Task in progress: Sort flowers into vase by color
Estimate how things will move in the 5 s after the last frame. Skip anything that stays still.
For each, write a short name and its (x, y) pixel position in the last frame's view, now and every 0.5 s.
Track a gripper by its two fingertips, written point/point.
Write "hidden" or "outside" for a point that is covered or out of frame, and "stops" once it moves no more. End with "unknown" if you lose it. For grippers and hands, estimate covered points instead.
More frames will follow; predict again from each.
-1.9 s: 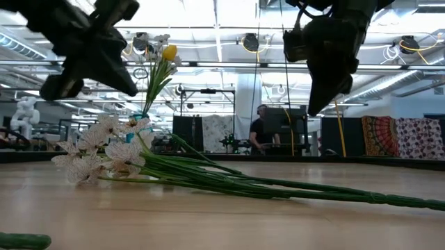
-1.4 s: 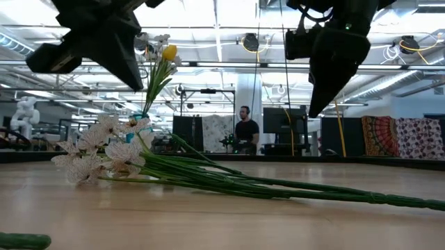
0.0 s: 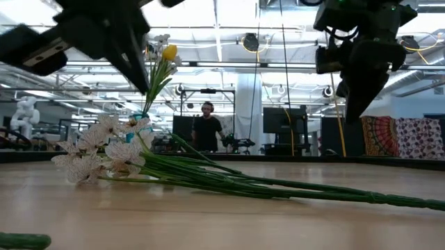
white flower bunch: (191, 170) (190, 168) (180, 161) (167, 171) (167, 171) (167, 171) (173, 170) (182, 168) (187, 144) (184, 86) (182, 29)
robot's left gripper: (148, 91)/(148, 91) (121, 180)/(121, 180) (160, 146)/(160, 146) (154, 158)/(157, 157) (139, 164)/(161, 160) (148, 159)/(171, 152) (151, 185)/(172, 182) (149, 188)/(151, 188) (187, 168)/(188, 169) (184, 130)/(184, 130) (186, 23)/(186, 23)
robot's right gripper: (348, 125)/(348, 125) (349, 122)/(349, 122) (338, 117)/(338, 117) (337, 117)/(337, 117) (339, 117)/(339, 117) (339, 116)/(339, 116) (338, 116)/(338, 116) (331, 113)/(331, 113) (326, 114)/(326, 114) (311, 122)/(311, 122) (293, 111)/(293, 111)

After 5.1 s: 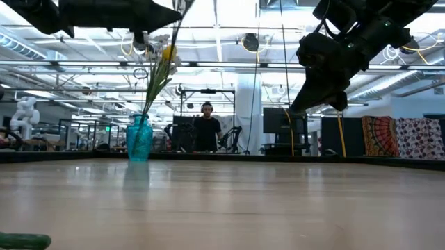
white flower bunch: (181, 17) (156, 22) (142, 29) (140, 37) (143, 49) (146, 62) (145, 69) (144, 76) (145, 81) (147, 82) (149, 82)
robot's left gripper: (180, 16)/(180, 15) (151, 6)/(151, 6) (141, 33)/(141, 33) (140, 54)/(140, 54) (146, 64)/(146, 64) (147, 84)/(147, 84) (144, 95)/(145, 95) (144, 103)/(145, 102) (144, 105)/(146, 104) (144, 108)/(148, 105) (142, 101)/(147, 96)

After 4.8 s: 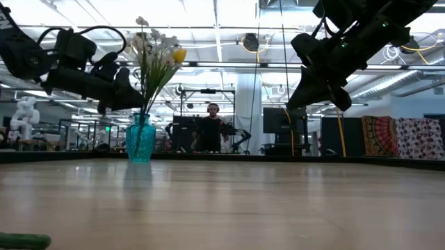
red flower bunch: (24, 241) (24, 241) (24, 241) (24, 241) (24, 241) (24, 241) (24, 241) (20, 233) (24, 205) (52, 163) (60, 156)
robot's left gripper: (143, 105)/(148, 101) (133, 111)/(139, 106) (133, 115)/(138, 108) (134, 102)/(142, 95) (125, 98)/(142, 90) outside outside outside outside outside (37, 135)/(66, 136)
robot's right gripper: (288, 108)/(288, 108) (288, 108)/(288, 108) (288, 108)/(288, 108) (288, 108)/(288, 108) (290, 109)/(290, 109) (296, 115)/(296, 115) (305, 123)/(305, 123) stops

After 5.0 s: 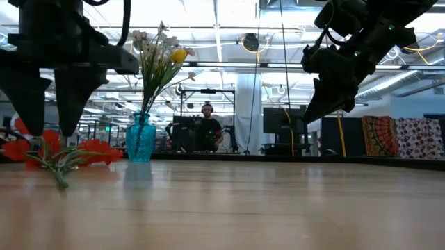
red flower bunch: (60, 156) (60, 156) (109, 132) (170, 102) (225, 69) (250, 46) (252, 32) (254, 22) (257, 21) (263, 17) (267, 22)
robot's left gripper: (37, 135)/(66, 136) (31, 143)/(67, 144) (38, 172)/(71, 172) (128, 151)/(129, 150) (224, 71)/(225, 71) (249, 64)/(249, 64) (249, 40)/(249, 40) (253, 27)/(253, 27) (259, 21)/(259, 21) (266, 7)/(266, 7) (266, 6)/(266, 6)
robot's right gripper: (304, 122)/(304, 122) (304, 122)/(304, 122) (304, 122)/(304, 122) (304, 122)/(304, 122) (308, 125)/(308, 125) (293, 100)/(293, 100) (261, 54)/(261, 54) (271, 24)/(271, 26) (266, 11)/(267, 24) (267, 3)/(266, 19) outside/(266, 16)

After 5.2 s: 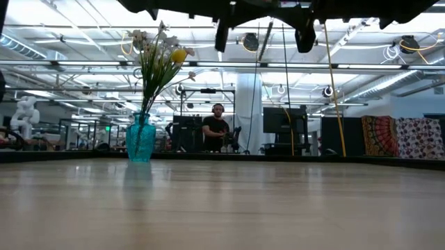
red flower bunch: (270, 24) (280, 29) hidden hidden hidden hidden hidden hidden hidden hidden hidden
robot's left gripper: (273, 8)/(273, 8) (284, 6)/(284, 6) (286, 2)/outside (280, 24)/(283, 7) outside outside outside outside outside outside outside
robot's right gripper: outside/(266, 11) (270, 4)/(270, 4) (282, 4)/(282, 5) (335, 2)/(335, 2) outside outside outside outside outside outside outside

